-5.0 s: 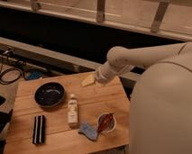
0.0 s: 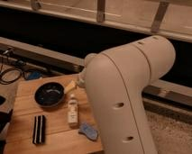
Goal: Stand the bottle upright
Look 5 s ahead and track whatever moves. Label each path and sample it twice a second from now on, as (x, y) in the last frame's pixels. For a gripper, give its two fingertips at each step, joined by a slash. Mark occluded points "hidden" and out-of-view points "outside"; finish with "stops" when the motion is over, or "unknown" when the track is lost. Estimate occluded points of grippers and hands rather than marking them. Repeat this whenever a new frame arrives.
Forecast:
robot's right gripper: (66, 92)/(83, 92) (64, 94)/(81, 93) (62, 95)/(79, 95) (60, 96)/(78, 96) (58, 97)/(76, 97) (62, 95)/(79, 94) (63, 97)/(79, 96) (65, 100)/(80, 99) (69, 101)/(76, 100) (70, 103)/(75, 103) (70, 103)/(75, 103)

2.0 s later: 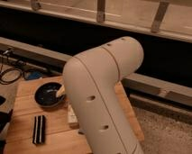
white labelled bottle: (73, 111) (73, 111) (73, 111) (73, 111) (73, 112) (74, 112) (74, 113) (69, 113) (65, 112) (68, 116) (69, 117)
robot's right gripper: (58, 97)/(76, 97) (62, 95)/(79, 94) (63, 97)/(79, 96) (65, 100)/(80, 99) (69, 101)/(76, 100) (70, 103)/(75, 103) (70, 103)/(75, 103) (65, 100)/(70, 99) (59, 97)/(65, 96) (62, 99)/(67, 99) (66, 104)/(70, 104)

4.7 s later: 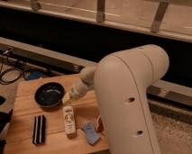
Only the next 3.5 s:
white labelled bottle: (69, 118) (68, 115) (67, 113) (66, 110) (65, 108) (64, 105) (63, 103) (63, 101)
robot's right gripper: (64, 102)/(69, 102) (65, 104)/(70, 103) (62, 97)/(67, 96) (62, 90)/(67, 89) (63, 93)/(68, 92) (61, 91)/(66, 90) (59, 88)/(64, 87) (56, 85)/(61, 84)

